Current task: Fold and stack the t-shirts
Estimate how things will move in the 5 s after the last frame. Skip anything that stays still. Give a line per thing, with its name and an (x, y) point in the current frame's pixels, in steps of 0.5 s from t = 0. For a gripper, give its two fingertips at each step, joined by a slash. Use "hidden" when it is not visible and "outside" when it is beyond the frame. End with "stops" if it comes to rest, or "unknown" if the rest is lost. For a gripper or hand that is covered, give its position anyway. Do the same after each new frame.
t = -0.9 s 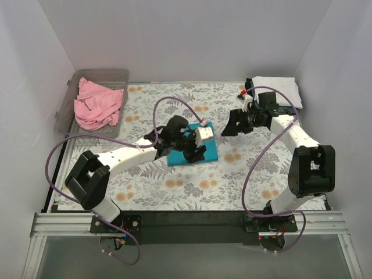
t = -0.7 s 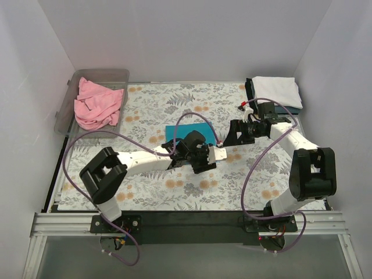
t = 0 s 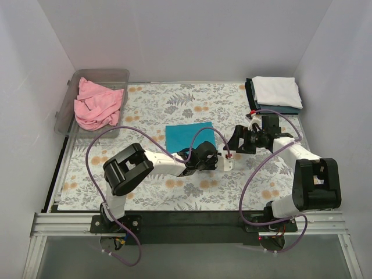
folded teal t-shirt: (191, 144) (192, 144) (193, 144) (195, 145) (195, 144) (197, 140) (209, 126) (235, 104) (251, 89) (255, 81) (258, 76)
robot's left gripper: (211, 157)/(211, 160) (212, 158)/(212, 160) (212, 151)/(213, 153) (213, 150)/(214, 151) (213, 150)/(214, 151) (212, 148)/(214, 152) (190, 134)/(198, 147) (174, 150)/(186, 165) (173, 152)/(185, 166) stops
robot's right gripper: (224, 148)/(236, 151) (219, 146)/(228, 154) (211, 144)/(219, 153) (207, 141)/(212, 148) (206, 136)/(209, 141) (207, 136)/(207, 136) (216, 114)/(216, 114) (240, 90)/(240, 90) (251, 75)/(251, 75) (255, 69)/(255, 69) (261, 59)/(261, 59)

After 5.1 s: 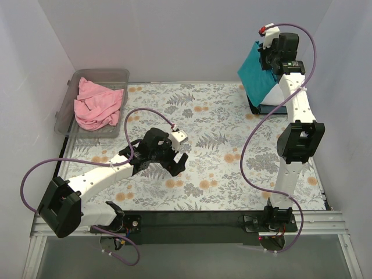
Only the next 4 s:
folded teal t-shirt: (258, 75) (268, 78) (269, 81) (270, 84) (271, 87) (273, 88) stops
robot's left gripper: (173, 154)/(186, 169) (173, 154)/(186, 169) (173, 155)/(186, 170) (173, 155)/(186, 170) (174, 155)/(187, 170) (175, 155)/(187, 170) (175, 153)/(188, 168) (175, 140)/(191, 151) (149, 144)/(166, 147)
robot's right gripper: (261, 60)/(261, 60) (273, 61)/(273, 61) (276, 64)/(276, 64) (281, 68)/(281, 68) (284, 70)/(284, 70) (286, 80)/(291, 77) (286, 73)/(303, 66) (278, 62)/(299, 56) (239, 132)/(253, 127)

